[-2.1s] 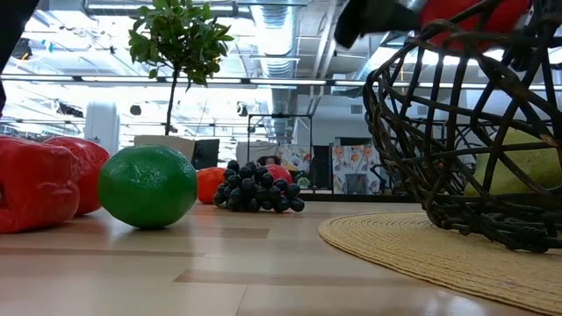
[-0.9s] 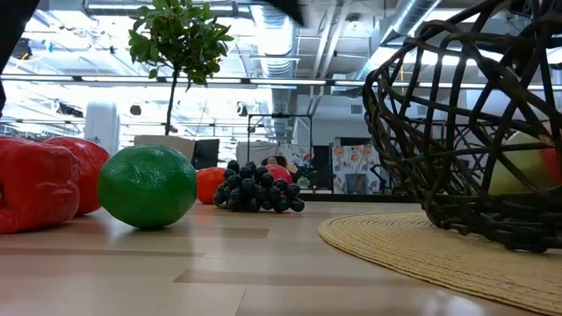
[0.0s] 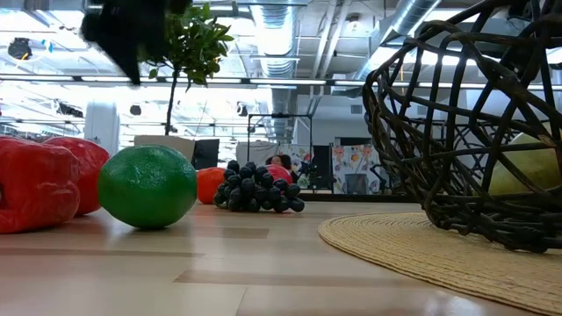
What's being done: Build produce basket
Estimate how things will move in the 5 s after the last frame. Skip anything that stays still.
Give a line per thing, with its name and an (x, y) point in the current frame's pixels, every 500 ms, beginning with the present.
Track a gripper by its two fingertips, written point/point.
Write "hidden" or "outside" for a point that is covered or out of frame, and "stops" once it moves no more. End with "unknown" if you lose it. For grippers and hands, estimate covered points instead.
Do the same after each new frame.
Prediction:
red pomegranate: (71, 176) (71, 176) (71, 177) (90, 163) (162, 104) hidden hidden hidden hidden hidden hidden
robot's left gripper: (137, 90)/(156, 70) (74, 143)/(82, 135) (59, 174)/(67, 173) (58, 173)/(71, 171) (185, 75)/(212, 39) outside outside outside outside outside outside
robot's right gripper: (491, 28)/(479, 73) (491, 28)/(479, 73) (490, 28)/(479, 73) (487, 31)/(478, 74) (486, 32)/(477, 75) (486, 33)/(477, 75) (485, 44)/(479, 84) (485, 44)/(479, 84) (483, 45)/(478, 85) stops

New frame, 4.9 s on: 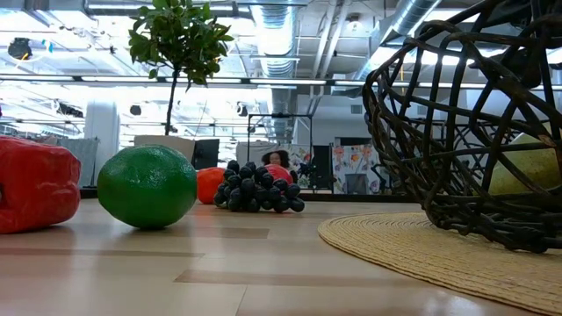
red pomegranate: hidden hidden hidden hidden (453, 0) (471, 48) (501, 127) (513, 159) stops
robot's left gripper: outside outside outside outside outside (430, 33)/outside (411, 5)/outside outside outside outside/(75, 72) outside/(70, 147)
robot's right gripper: (480, 49)/(477, 86) (480, 49)/(477, 87) (480, 49)/(477, 87) (480, 49)/(477, 87) (481, 52)/(478, 89) (482, 58)/(481, 94) (482, 59)/(481, 95) (483, 62)/(482, 98) stops

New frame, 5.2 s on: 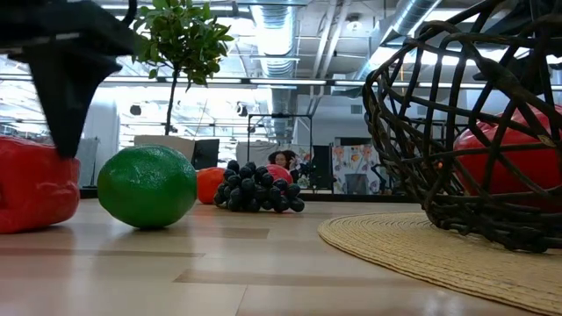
red bell pepper: (21, 184) (26, 178) (31, 172) hidden hidden hidden hidden hidden hidden hidden hidden
robot's left gripper: outside/(63, 161) outside/(26, 173) outside/(51, 163) (141, 49)/(183, 16) outside outside outside outside outside outside outside
robot's right gripper: (483, 63)/(483, 98) (484, 64)/(483, 99) (484, 64)/(483, 99) (484, 64)/(483, 99) (484, 64)/(483, 99) (484, 64)/(483, 99) (485, 68)/(485, 102) (485, 69)/(485, 103) (485, 70)/(486, 104) (489, 79)/(490, 112) (489, 79)/(490, 112)

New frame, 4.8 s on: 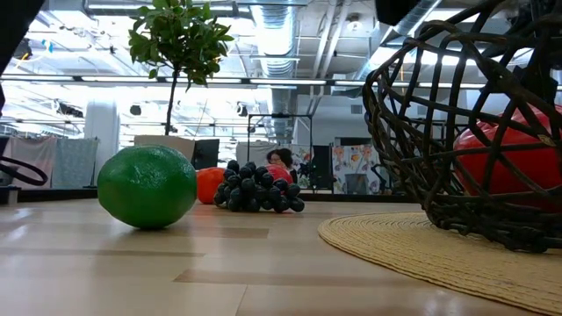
red pomegranate: (513, 159) (513, 159) (506, 159) (478, 161) (472, 160) stops
red bell pepper: hidden (541, 0) (538, 25) (540, 127) (533, 134) stops
green lime: (148, 187) (148, 187) (148, 187) (148, 187) (148, 187) (148, 187) (148, 187) (148, 187) (142, 186) (142, 186) (192, 158)
robot's left gripper: outside outside outside outside outside outside (130, 74)/(170, 48) (141, 137)/(192, 116) (113, 195)/(167, 189) (103, 205)/(143, 203) (153, 191)/(194, 181)

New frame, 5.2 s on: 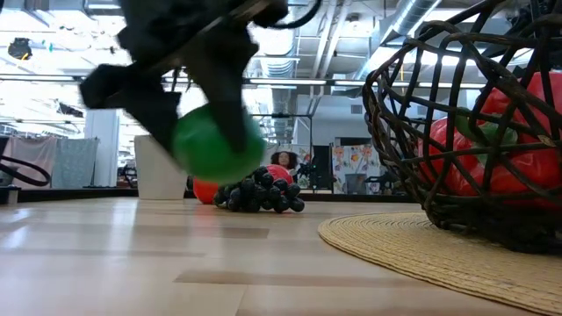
green lime: (219, 143) (300, 76) (343, 6) hidden hidden hidden hidden hidden (546, 7) hidden hidden
robot's left gripper: (189, 168)/(230, 154) (279, 102)/(310, 82) outside outside outside outside outside outside outside outside (530, 31)/outside

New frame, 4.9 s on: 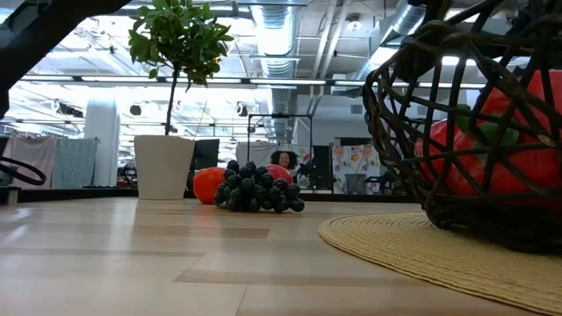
orange fruit: (213, 186) (213, 186) (213, 186) (213, 186) (213, 186) (205, 183) (211, 173) (236, 133) hidden hidden hidden
robot's left gripper: (542, 43)/outside (313, 34)/outside (276, 60)/(289, 48) (230, 147)/(238, 148) (214, 167)/(218, 167) (209, 184)/(213, 185) (206, 182)/(211, 184) (256, 113)/(268, 105) outside outside outside

